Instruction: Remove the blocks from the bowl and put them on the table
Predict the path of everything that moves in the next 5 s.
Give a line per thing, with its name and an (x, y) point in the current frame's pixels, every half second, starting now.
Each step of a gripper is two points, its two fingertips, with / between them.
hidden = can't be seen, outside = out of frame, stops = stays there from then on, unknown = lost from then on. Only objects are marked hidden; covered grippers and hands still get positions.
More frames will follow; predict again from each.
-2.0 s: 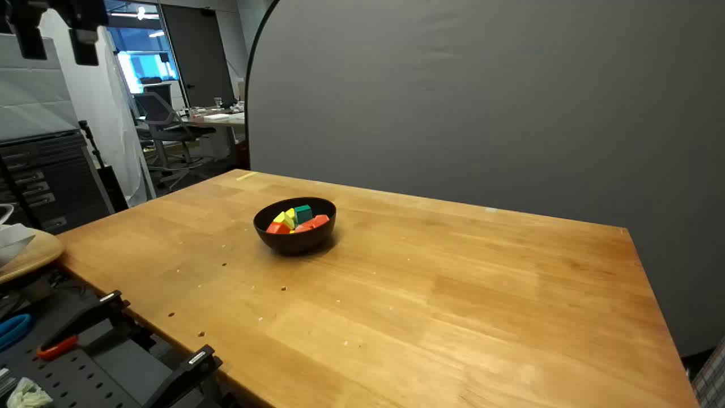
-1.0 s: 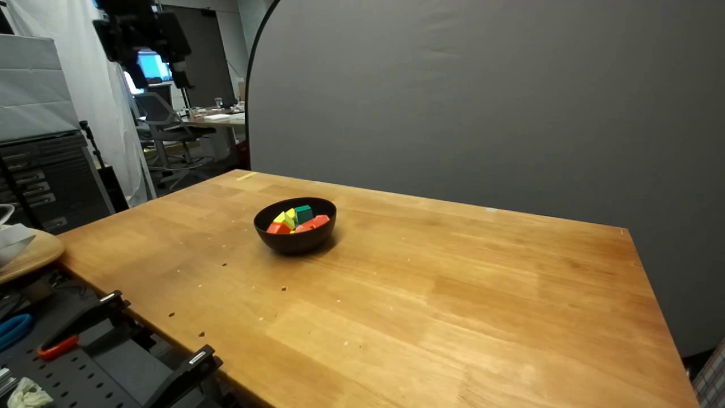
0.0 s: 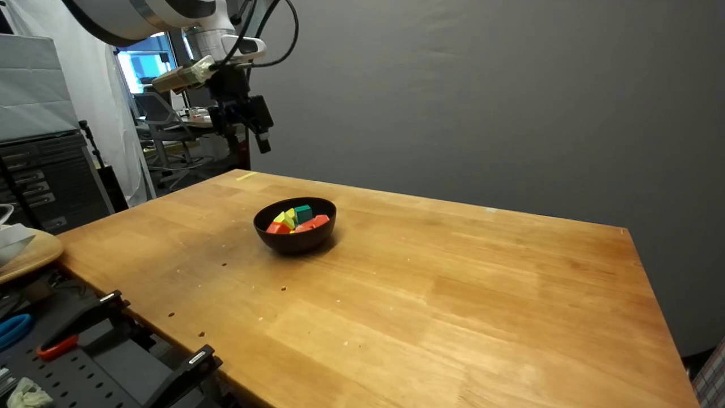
dark green cube: (304, 214) (304, 214) (304, 214) (301, 213) (298, 212) (298, 212) (298, 212) (298, 212) (299, 213) (287, 196) (244, 177)
gripper: (267, 152)/(240, 154) (301, 181)/(275, 178) (317, 208)/(294, 201) (323, 219)/(305, 210) (323, 224)/(317, 221) (326, 218)/(324, 217) (320, 205)/(308, 199) (313, 217)/(298, 208) (307, 217)/(301, 214) (296, 198)/(290, 197) (250, 179)/(243, 179)

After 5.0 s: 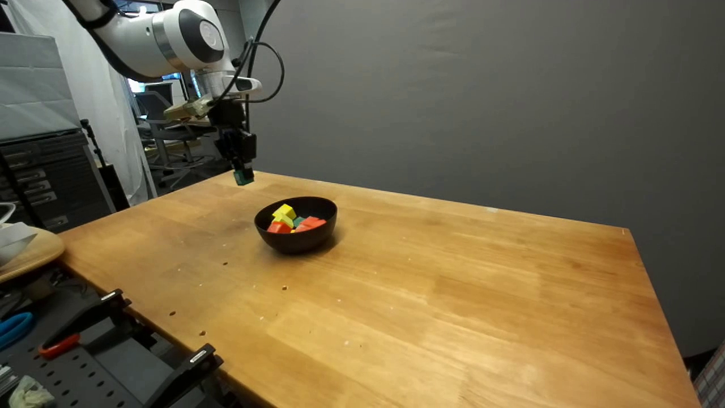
dark green cube: (244, 177) (235, 193) (234, 217) (234, 224) stops
gripper: (250, 179)/(243, 179) (237, 195)/(231, 193) (244, 217)/(236, 214) (260, 192)/(243, 187) (291, 190)/(275, 184) (289, 215)/(274, 209) (288, 223)/(277, 219) (280, 221)/(277, 220) (289, 223)/(279, 220) (297, 229)/(278, 224) (291, 230)/(281, 228)

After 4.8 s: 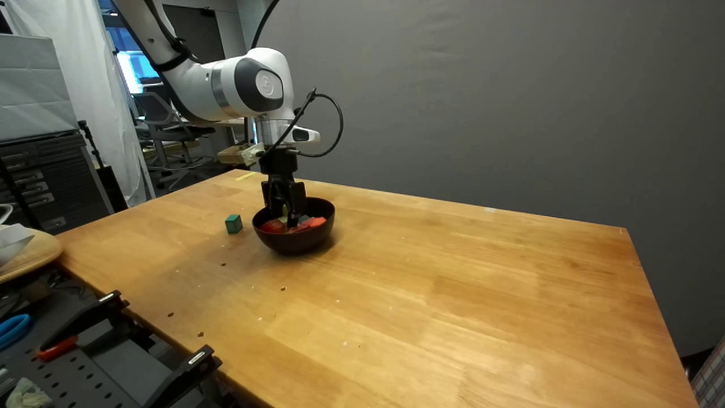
pale yellow cube: (284, 224) (277, 201) (269, 178) (261, 158) (270, 179) (277, 187) stops
gripper: (295, 232)/(281, 228) (290, 227)/(280, 226) (294, 174)/(284, 176) (270, 159)/(260, 159) (277, 183)/(268, 180) (283, 185)/(270, 181) (314, 162)/(295, 163) (327, 191)/(313, 187) (303, 222)/(301, 211) (305, 228)/(307, 214) (310, 230)/(313, 216)

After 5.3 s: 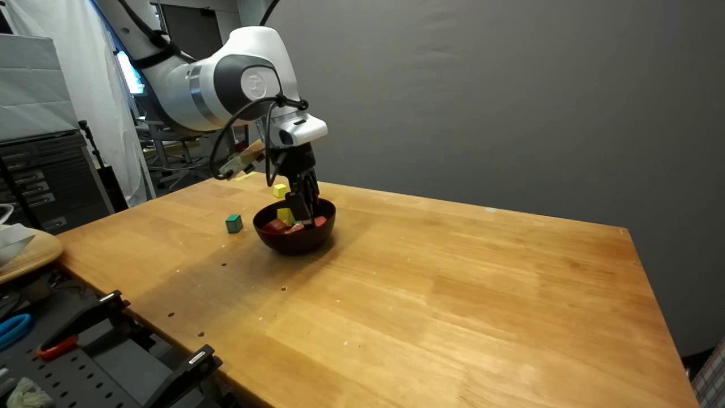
orange hexagonal block: (315, 222) (330, 215) (346, 208) (359, 203) (342, 230) (337, 254) (339, 269) (319, 277) stops
gripper: (313, 233)/(317, 220) (315, 228)/(317, 219) (329, 188)/(329, 183) (358, 204)/(359, 197) (331, 247)/(333, 235) (339, 260)/(338, 245) (350, 268)/(349, 255) (360, 221)/(354, 205) (344, 181)/(335, 170) (324, 177)/(304, 169) (334, 179)/(307, 177)

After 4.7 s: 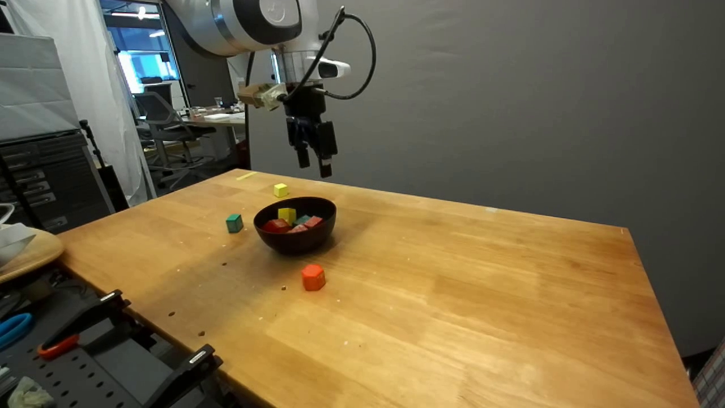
red cube: (314, 224) (314, 224) (314, 224) (314, 224) (312, 224) (308, 222) (322, 219) (344, 215) (367, 211) (373, 215) (374, 218)
gripper: (327, 177)/(306, 169) (327, 183)/(299, 181) (319, 198)/(288, 196) (329, 213)/(296, 211) (328, 228)/(299, 222) (313, 230)/(303, 226) (317, 210)/(307, 207) (344, 166)/(336, 164) (372, 202)/(367, 199) (368, 206)/(359, 200) (349, 168)/(326, 165)

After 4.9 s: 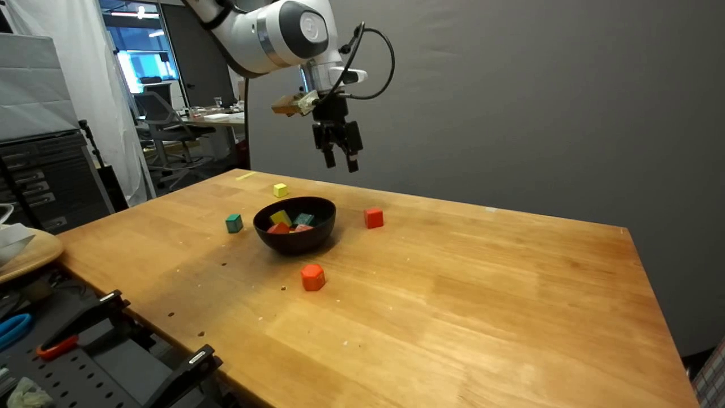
rounded red block: (279, 231) (279, 231) (279, 231) (279, 231) (279, 231) (278, 231) (278, 229) (286, 216) (290, 181) (307, 178) (323, 193)
small yellow block: hidden hidden hidden hidden hidden (292, 234) (292, 233) (298, 222) (302, 187) (320, 181) (336, 197)
gripper: (355, 172)/(333, 169) (331, 162)/(304, 161) (328, 196)/(292, 194) (320, 224)/(281, 218) (312, 232)/(273, 225) (303, 238)/(266, 231) (297, 244)/(272, 239) (309, 233)/(286, 230) (308, 185)/(290, 182) (321, 178)/(309, 175) (339, 198)/(329, 199)

